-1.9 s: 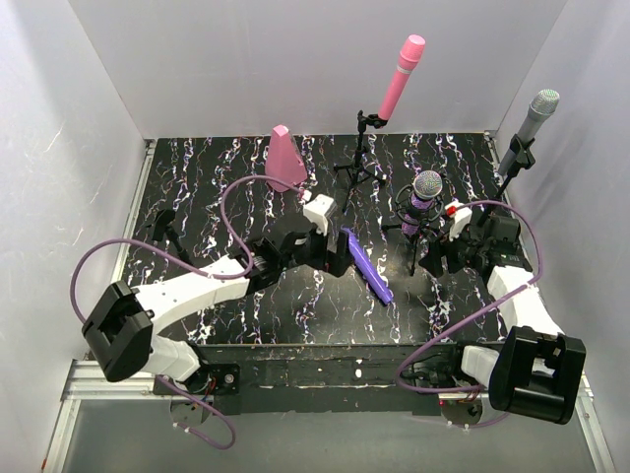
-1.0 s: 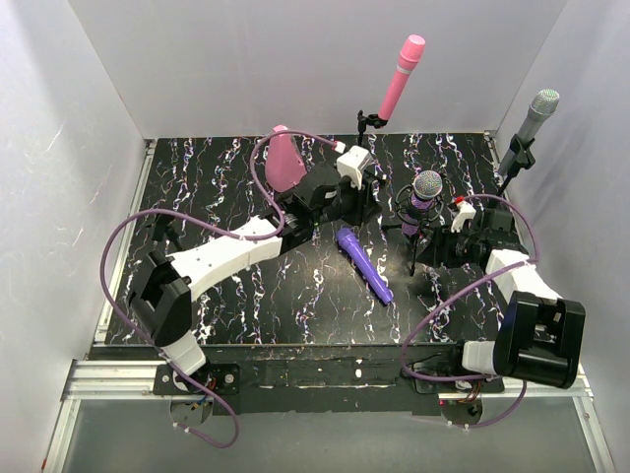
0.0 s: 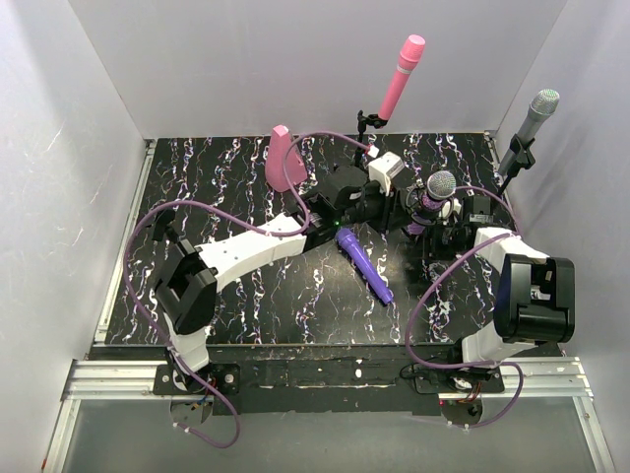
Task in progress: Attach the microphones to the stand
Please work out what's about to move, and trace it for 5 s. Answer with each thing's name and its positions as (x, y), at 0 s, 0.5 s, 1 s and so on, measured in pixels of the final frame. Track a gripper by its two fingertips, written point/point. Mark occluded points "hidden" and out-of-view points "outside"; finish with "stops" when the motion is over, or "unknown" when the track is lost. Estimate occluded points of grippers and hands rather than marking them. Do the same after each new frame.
black round-base microphone stand: (183, 254) (183, 254) (183, 254) (183, 254) (183, 254) (183, 254) (183, 254) (183, 254) (183, 254) (195, 251) (244, 242)
robot's left gripper: (407, 216)/(411, 219) (403, 211)/(410, 215) (368, 209)/(390, 222) (324, 205)/(356, 223) (284, 207)/(320, 227) (177, 163)/(226, 168) (139, 192)/(183, 185) (141, 213)/(181, 207) (150, 216)/(176, 214) (163, 212)/(179, 211) (237, 194)/(251, 199)
robot's right gripper: (410, 256)/(423, 257) (419, 248)/(438, 248) (439, 250)/(462, 249) (440, 260)/(463, 247) (402, 291)/(408, 266) (362, 308)/(354, 279) (357, 312)/(351, 284) (354, 314)/(347, 289) stops

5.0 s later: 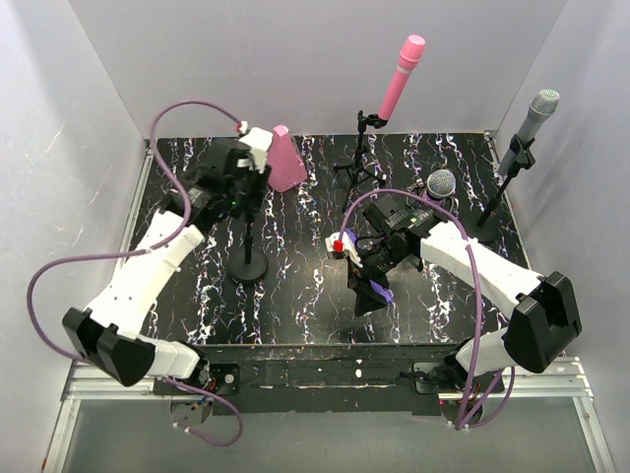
purple microphone: (364, 265) (364, 265) (364, 265) (364, 265) (363, 265) (362, 265) (361, 265) (360, 261) (350, 214) (334, 187) (320, 177)
black round-base microphone stand: (247, 241) (257, 239) (289, 235) stops
robot's left gripper: (246, 192)/(260, 197) (268, 189)/(281, 196) (274, 194)/(287, 199) (277, 192)/(296, 198) (250, 185)/(289, 195) (217, 214)/(258, 220) (213, 228)/(253, 232) (219, 230)/(258, 240) (239, 229)/(269, 262) (247, 201)/(275, 232) (265, 190)/(277, 221)
robot's right gripper: (354, 315)/(348, 289) (355, 314)/(349, 288) (353, 310)/(350, 285) (347, 299)/(353, 275) (345, 279)/(362, 260) (354, 274)/(372, 258) (358, 278)/(372, 266) (360, 276)/(367, 269) (352, 217)/(357, 208) (329, 195)/(330, 184) (322, 189)/(321, 178)

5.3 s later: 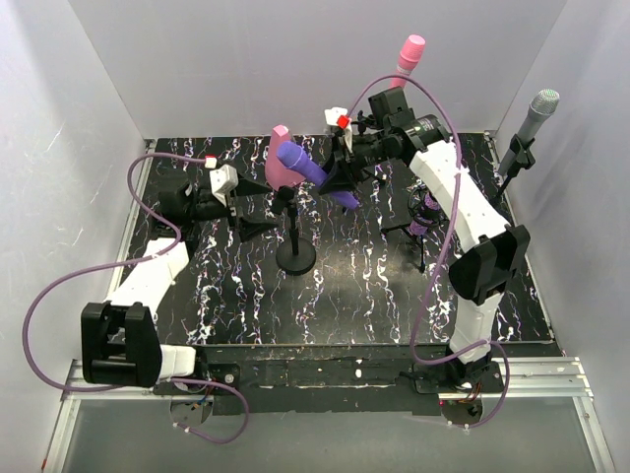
purple microphone: (315, 173) (309, 181) (306, 188) (301, 194) (298, 191) (290, 188) (289, 187) (289, 187) (291, 188) stops
robot's left gripper: (271, 190)/(278, 223) (280, 188)/(283, 219) (287, 202)/(288, 211) (286, 201)/(287, 211) (285, 202)/(286, 212) (284, 201)/(285, 212) (282, 193)/(285, 215) (277, 189)/(281, 214) (281, 202)/(282, 209) (278, 190)/(283, 215) (256, 184)/(272, 209)
robot's right gripper: (316, 191)/(315, 180) (309, 201)/(307, 191) (309, 201)/(307, 191) (305, 211)/(303, 201) (301, 207)/(300, 196) (294, 204)/(294, 192) (294, 204)/(294, 191) (294, 203)/(294, 191) (296, 209)/(297, 198) (296, 207)/(296, 195) (308, 221)/(311, 191)

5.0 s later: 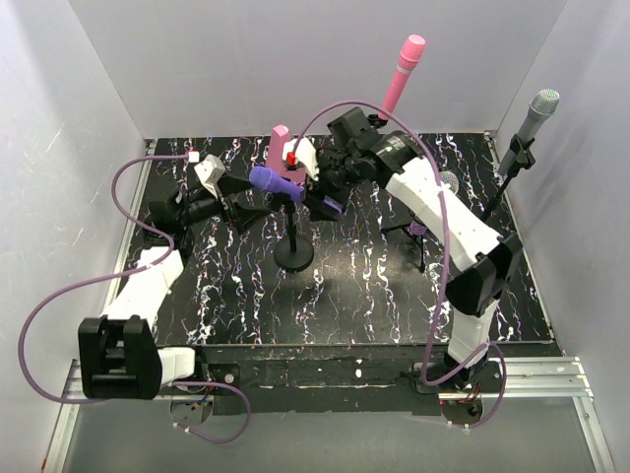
robot's left gripper: (255, 185)/(271, 210) (232, 191)/(259, 211) (229, 217)/(255, 222) (235, 228)/(258, 229) (219, 230)/(249, 230) (190, 183)/(229, 183) (183, 192)/(224, 193) (178, 212)/(219, 212) (174, 207)/(215, 205) (179, 207)/(218, 202) (179, 211)/(217, 205)
robot's right gripper: (309, 220)/(312, 190) (320, 224)/(322, 189) (380, 195)/(393, 157) (455, 168)/(493, 155) (503, 191)/(551, 200) (493, 220)/(537, 230) (490, 233)/(531, 245) (492, 227)/(535, 234) (487, 232)/(529, 238) (485, 226)/(526, 233) (481, 228)/(521, 234)

